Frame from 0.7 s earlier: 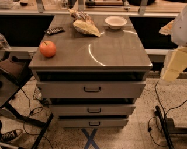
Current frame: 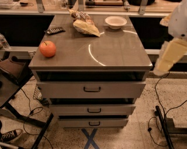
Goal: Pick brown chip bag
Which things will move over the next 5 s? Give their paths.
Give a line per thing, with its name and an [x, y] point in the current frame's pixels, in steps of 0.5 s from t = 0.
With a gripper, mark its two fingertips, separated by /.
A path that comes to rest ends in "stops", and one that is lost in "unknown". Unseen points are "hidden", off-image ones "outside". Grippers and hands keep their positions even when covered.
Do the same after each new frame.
robot gripper: [158, 74]/[155, 68] [146, 57]/[144, 53] [136, 45]/[134, 42] [128, 39]/[127, 36] [127, 39]/[126, 36] [109, 30]/[108, 27] [90, 25]/[89, 22] [77, 26]/[77, 22] [69, 25]/[70, 22] [66, 25]/[67, 22] [67, 29]/[69, 26]

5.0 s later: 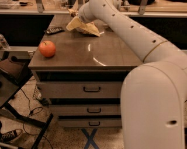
brown chip bag: [84, 24] [84, 24] [84, 23] [82, 23] [80, 22] [80, 22] [80, 22] [80, 22] [80, 22] [84, 19] [96, 11]
robot gripper: [67, 29]/[69, 26] [69, 34]/[72, 28] [71, 34]/[76, 27] [73, 32]/[79, 24] [74, 30]/[80, 23] [74, 29]/[78, 24] [74, 29]/[78, 24] [74, 29]/[77, 24] [74, 29]/[77, 24] [74, 29]/[77, 24] outside

